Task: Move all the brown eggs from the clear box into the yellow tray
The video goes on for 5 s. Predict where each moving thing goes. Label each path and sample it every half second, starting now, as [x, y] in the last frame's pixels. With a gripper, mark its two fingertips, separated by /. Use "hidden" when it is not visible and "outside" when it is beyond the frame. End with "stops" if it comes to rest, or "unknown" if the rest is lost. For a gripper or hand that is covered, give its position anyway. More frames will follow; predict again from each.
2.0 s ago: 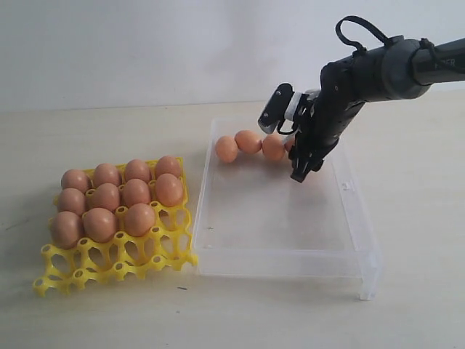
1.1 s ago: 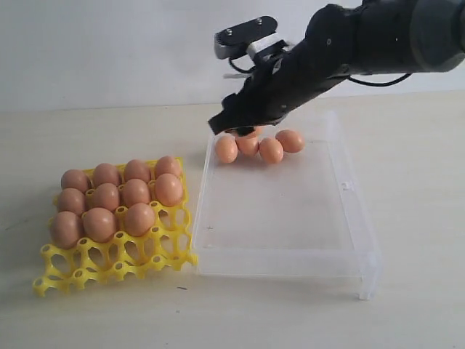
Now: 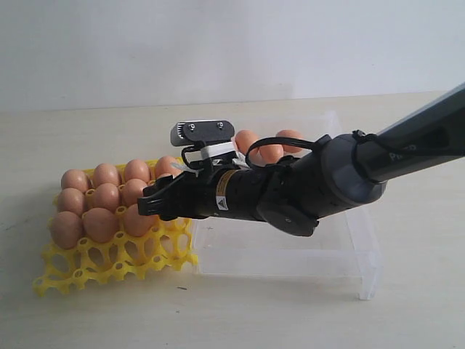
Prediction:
brown egg: [271, 151] [271, 151] [271, 151] [271, 151] [271, 151] [271, 152] [261, 125] [219, 114] hidden hidden hidden
brown egg: [290, 141] [290, 141] [290, 141] [290, 141] [290, 142] [292, 144] [286, 144] [273, 147] hidden [271, 148] [271, 148]
robot's right gripper: [145, 195]/[177, 187] [140, 192]/[177, 186] [257, 125]/[298, 116] [250, 143]/[284, 135] [249, 146]/[280, 137] [253, 156]/[276, 150] [257, 134]/[280, 127] [135, 129]/[166, 115] [49, 183]/[87, 167] [11, 242]/[48, 228] [19, 223]/[54, 214]

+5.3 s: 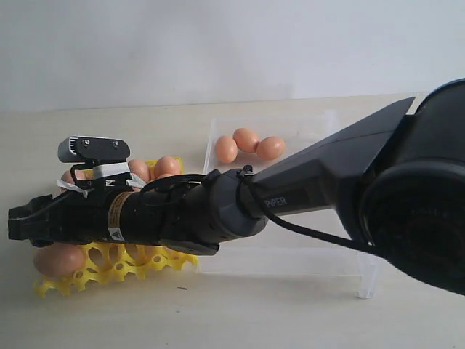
brown egg: [270, 148] [270, 148] [270, 148] [270, 148] [270, 150] [270, 150] [261, 158] [232, 174] [146, 210] [94, 234] [92, 242]
robot's right gripper: [11, 217]/[52, 210] [18, 157]/[61, 145] [211, 125]/[241, 107] [268, 144]/[298, 143] [254, 135]/[282, 140] [257, 146]/[282, 145] [265, 151]/[291, 143] [202, 137]/[230, 130] [74, 216]/[102, 202] [68, 221]/[96, 211] [63, 232]/[91, 222]

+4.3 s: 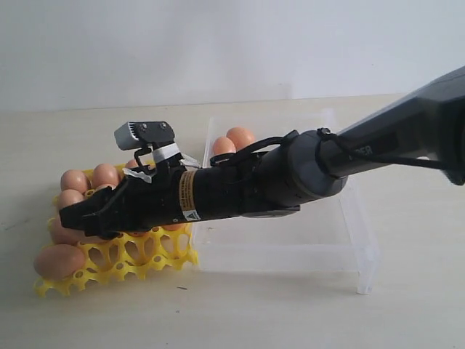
brown egg: [94, 231] [92, 239] [92, 247] [98, 255] stops
brown egg: [224, 151] [224, 151] [224, 151] hidden [224, 151] [224, 151] [224, 150] [226, 151] [244, 166] [259, 178] [261, 183]
brown egg: [240, 139] [240, 139] [240, 139] hidden [240, 139] [240, 139] [240, 139] hidden hidden [229, 141] [225, 143]
robot's right gripper: [62, 216]/[91, 204] [69, 223]/[97, 213] [61, 232]/[90, 222] [89, 165]/[118, 155] [261, 139]/[283, 127] [224, 146]/[250, 139] [214, 146]/[239, 142] [212, 150]/[237, 146] [218, 158]/[241, 153] [255, 187]/[279, 178] [278, 208]/[302, 194]

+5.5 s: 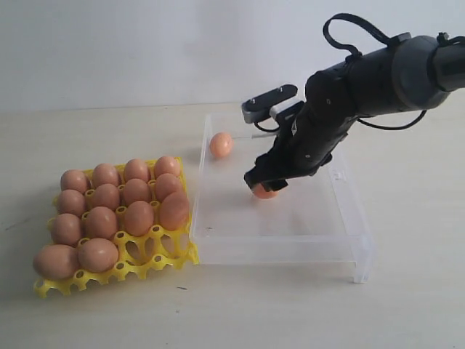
brown egg: [264, 187] [260, 182] [256, 177] [246, 177] [233, 180] [220, 184] [218, 184] [218, 184] [219, 182] [219, 178] [217, 178]
brown egg: [221, 145] [221, 145] [221, 145] [221, 145] [221, 145] [221, 145] [221, 145] [220, 145] [220, 144] [215, 144] [206, 145]
clear plastic box: [276, 190] [276, 190] [276, 190] [276, 190] [276, 190] [276, 190] [276, 190] [276, 189] [275, 189] [272, 187] [268, 184]
robot's right gripper: [266, 187]/[297, 171] [245, 159]/[278, 147] [251, 191]/[281, 180] [268, 191]/[268, 191] [257, 169]/[275, 158] [229, 161]/[262, 154] [216, 168]/[249, 162] [205, 176]/[239, 175] [207, 185]/[237, 185] [206, 171]/[235, 168] [199, 182]/[226, 175]

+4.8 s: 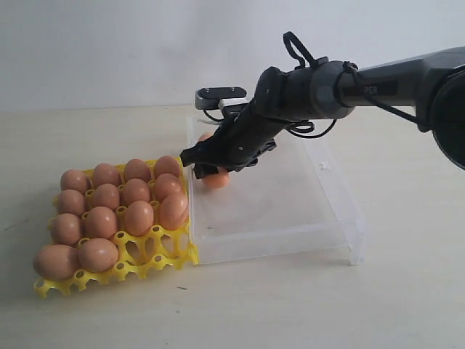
brown egg: [215, 177] [219, 180] hidden hidden hidden [128, 240] [132, 243] [135, 247] stops
robot's right gripper: [197, 173]/[225, 168] [203, 183]/[227, 176] [177, 172]/[203, 153] [120, 197]/[149, 183] [109, 233]/[137, 218] [112, 244]/[140, 229] [113, 230]/[150, 214] [202, 152]/[238, 137] [219, 133]/[251, 123] [192, 136]/[223, 136] [203, 134]/[232, 135]

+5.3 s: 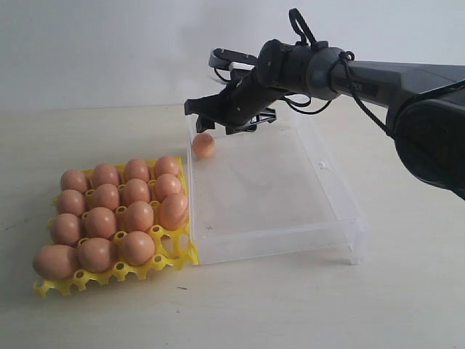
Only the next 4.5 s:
brown egg: [203, 145] [203, 145] [203, 145] [203, 146] [211, 149] [246, 156] [252, 161] [231, 182] [206, 209] [181, 235]
robot's right gripper: [199, 129]/[228, 131] [198, 128]/[227, 130] [196, 138]/[224, 139] [193, 143]/[220, 143] [198, 148]/[219, 147] [235, 159]/[257, 153] [257, 175]/[280, 161] [171, 202]/[192, 187] [183, 209]/[183, 209] [360, 157]/[360, 157]

